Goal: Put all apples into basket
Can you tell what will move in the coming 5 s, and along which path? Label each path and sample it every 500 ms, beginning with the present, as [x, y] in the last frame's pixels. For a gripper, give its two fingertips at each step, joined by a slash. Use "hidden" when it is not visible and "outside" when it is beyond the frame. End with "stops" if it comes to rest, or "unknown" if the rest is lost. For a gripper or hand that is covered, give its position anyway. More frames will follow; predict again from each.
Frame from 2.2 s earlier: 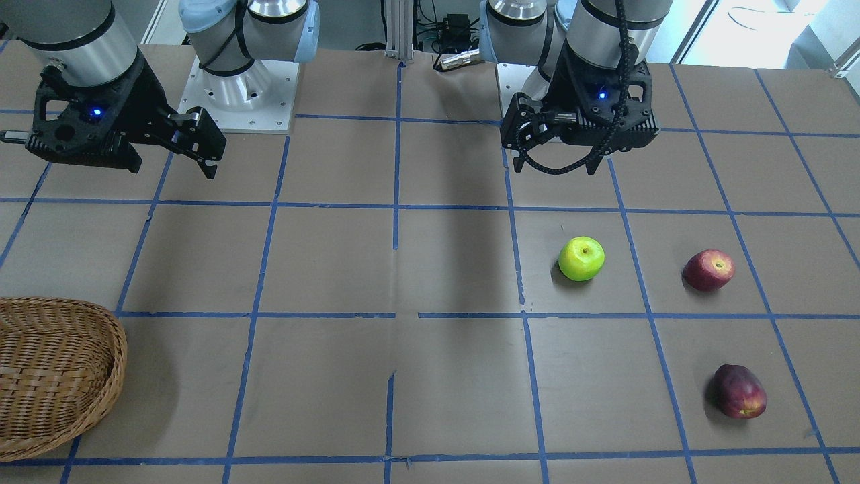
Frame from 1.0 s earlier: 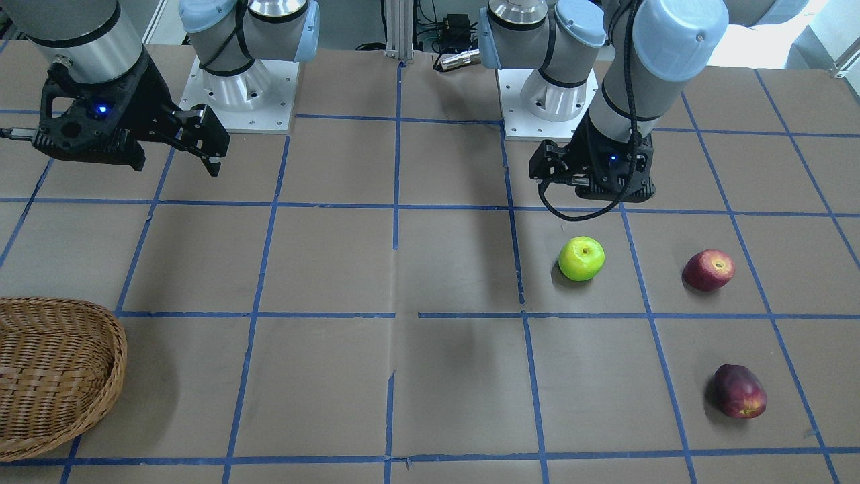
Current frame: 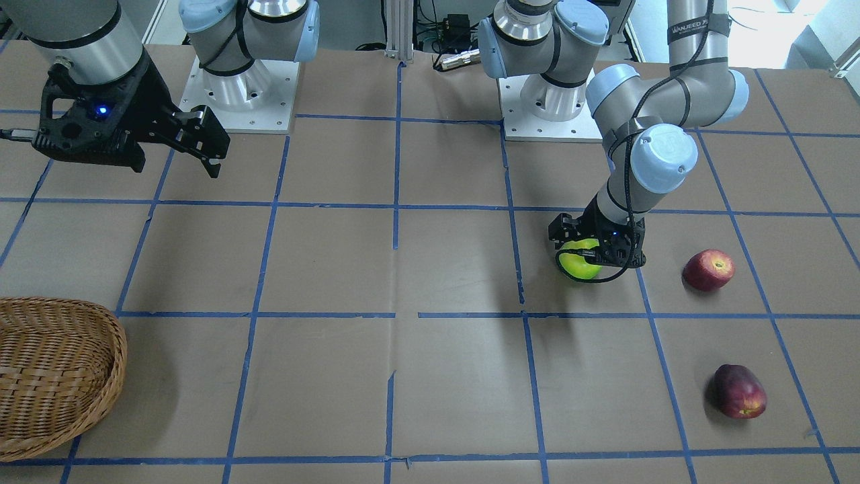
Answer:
green apple: [582, 258] [549, 270] [516, 282] [475, 292] [414, 297] [392, 298] stops
robot's left gripper: [602, 249]/[557, 245] [599, 257]/[557, 254] [581, 268]/[541, 270] [479, 282]/[438, 288] [418, 288]/[377, 293] [437, 288]/[388, 294] [526, 271]/[475, 276] [662, 262]/[606, 260] [738, 260]/[685, 251] [735, 268]/[687, 257] [724, 273]/[678, 262]
robot's right gripper: [215, 174]/[146, 169] [213, 181]/[143, 176] [211, 184]/[141, 179] [211, 185]/[140, 179] [210, 191]/[141, 185] [214, 210]/[147, 205] [243, 239]/[178, 235] [338, 272]/[281, 265] [398, 287]/[347, 282] [413, 293]/[364, 289] [414, 296]/[366, 292]

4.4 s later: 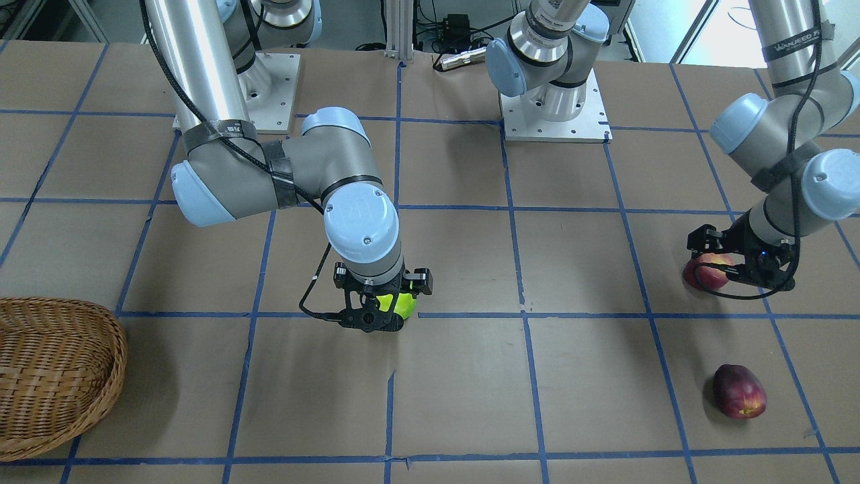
green apple: [392, 298] [390, 302] [388, 306] [386, 309] [191, 329] [29, 335] hidden hidden hidden hidden hidden
red apple: [708, 270] [708, 270] [708, 270] [708, 270] [700, 274] [614, 285] [536, 294] [462, 301] [395, 308] stops
robot's left gripper: [742, 266]/[693, 255] [726, 272]/[680, 262] [729, 278]/[683, 267] [729, 277]/[688, 268] [713, 276]/[674, 270] [640, 281]/[599, 284] [510, 289]/[471, 298] [425, 296]/[387, 306] [433, 297]/[387, 309] [539, 295]/[489, 311] [688, 306]/[635, 313]
robot's right gripper: [412, 292]/[362, 287] [413, 296]/[365, 292] [415, 300]/[370, 296] [397, 308]/[352, 302] [203, 337]/[153, 320] [13, 338]/outside outside outside outside outside [121, 336]/[59, 324]

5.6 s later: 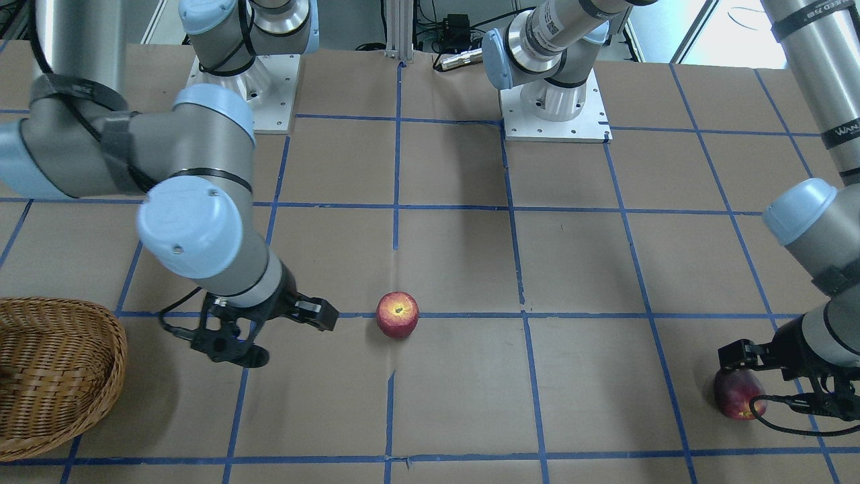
red apple: [396, 315] [396, 315] [396, 315] [396, 315] [394, 319] [313, 331] [185, 347] [57, 364] [12, 373] [15, 379] [15, 383]
dark purple-red apple: [738, 391] [739, 392] [741, 392] [727, 387] [672, 367] [596, 347] [510, 327] [423, 307] [391, 300] stops
robot's left gripper: [777, 373]/[721, 368] [777, 395]/[723, 386] [767, 402]/[716, 393] [748, 395]/[703, 387] [664, 363]/[619, 362] [529, 332]/[487, 340] [422, 301]/[382, 310] [421, 293]/[372, 303] [476, 258]/[423, 266] [556, 191]/[498, 188] [580, 174]/[519, 168]
robot's right gripper: [319, 324]/[266, 307] [395, 322]/[346, 306] [415, 316]/[368, 302] [420, 314]/[375, 302] [410, 318]/[373, 307] [306, 334]/[263, 320] [111, 339]/[62, 327] [48, 353]/outside [37, 366]/outside [42, 365]/outside [75, 346]/[13, 341]

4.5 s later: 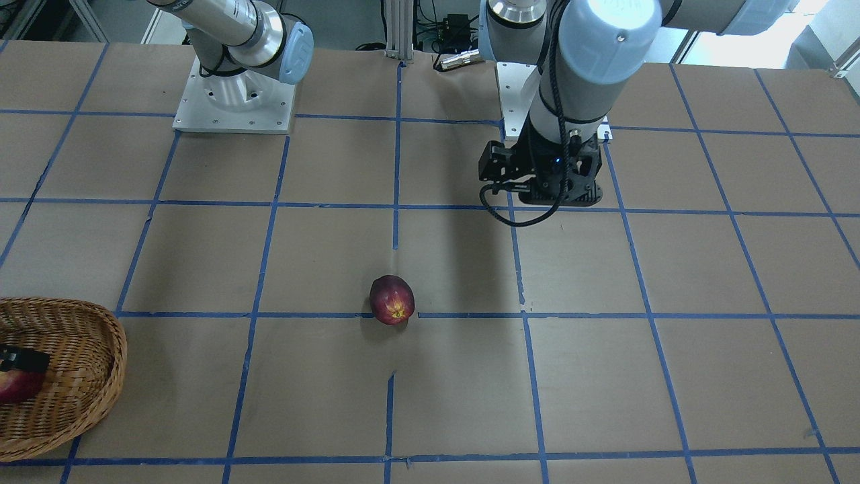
dark purple-red apple: [391, 300] [391, 300] [391, 300] [391, 300] [391, 300] [391, 301] [364, 309] [256, 318] [147, 327] [65, 341] [52, 369]
robot's left gripper: [556, 191]/[498, 188] [580, 174]/[519, 168] [583, 176]/[521, 170] [597, 178]/[534, 174] [605, 178]/[543, 175] [606, 174]/[544, 171] stops
robot's right gripper: [42, 365]/outside [75, 346]/[13, 341] [251, 323]/[189, 322] [364, 299]/[309, 309] [403, 298]/[354, 311] [416, 295]/[369, 308] [413, 303]/[371, 315] [350, 323]/[305, 328] [186, 341]/[136, 336] [80, 360]/[26, 356] [61, 389]/[6, 386]

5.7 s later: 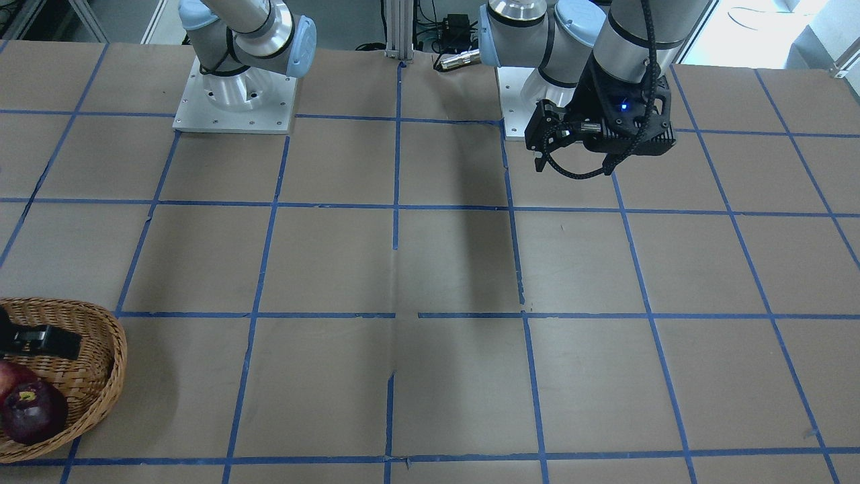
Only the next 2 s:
robot's right gripper: [77, 354]/[10, 352] [202, 288]/[135, 285] [254, 223]/[189, 221] [226, 194]/[162, 188] [208, 192]/[143, 181]

